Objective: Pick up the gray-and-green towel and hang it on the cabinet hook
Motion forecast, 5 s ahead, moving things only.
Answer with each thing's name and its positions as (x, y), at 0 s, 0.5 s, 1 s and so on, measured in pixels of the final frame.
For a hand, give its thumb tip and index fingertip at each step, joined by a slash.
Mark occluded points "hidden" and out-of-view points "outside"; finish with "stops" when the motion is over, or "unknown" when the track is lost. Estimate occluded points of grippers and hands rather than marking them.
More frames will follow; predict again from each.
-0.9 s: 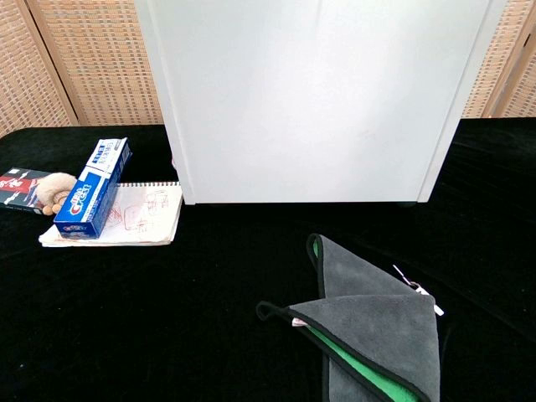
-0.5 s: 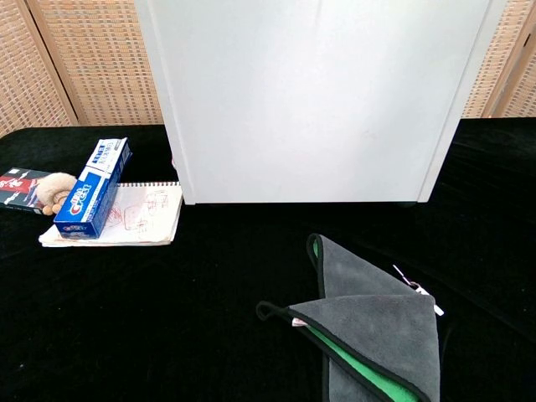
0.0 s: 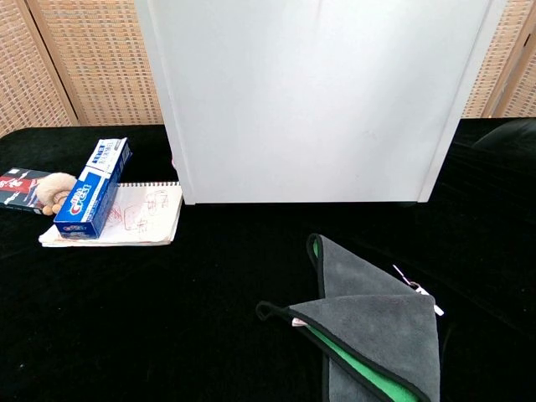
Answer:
gray-and-green towel: (373, 333) (373, 333) (373, 333) (373, 333) (373, 334) (374, 333) (365, 319) (327, 212) (314, 153) (332, 148) (343, 146)
black-and-silver robot hand: outside (418, 309)/(360, 252) (377, 337)/(330, 283) (361, 353)/(312, 293) (357, 360)/(322, 300) (345, 332)/(330, 307) (343, 265)/(327, 229) (348, 129)/(347, 87) (353, 39)/(362, 8) (370, 36)/(382, 23) (383, 33)/(395, 19)

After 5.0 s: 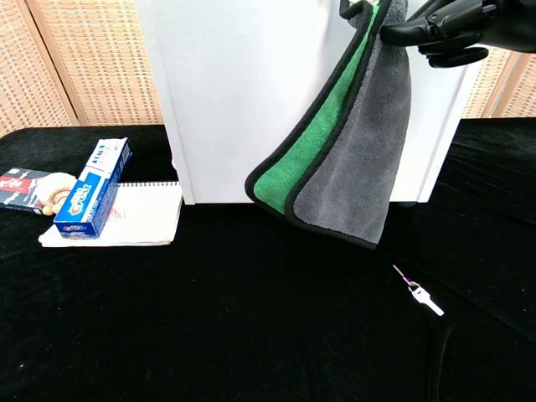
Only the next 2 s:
gray-and-green towel: (343, 146) (349, 153) (348, 169) (335, 166) (332, 165)
black-and-silver robot hand: (383, 33)/(395, 19) (386, 47)/(394, 11) (378, 71)/(359, 16) (420, 72)/(385, 3) outside

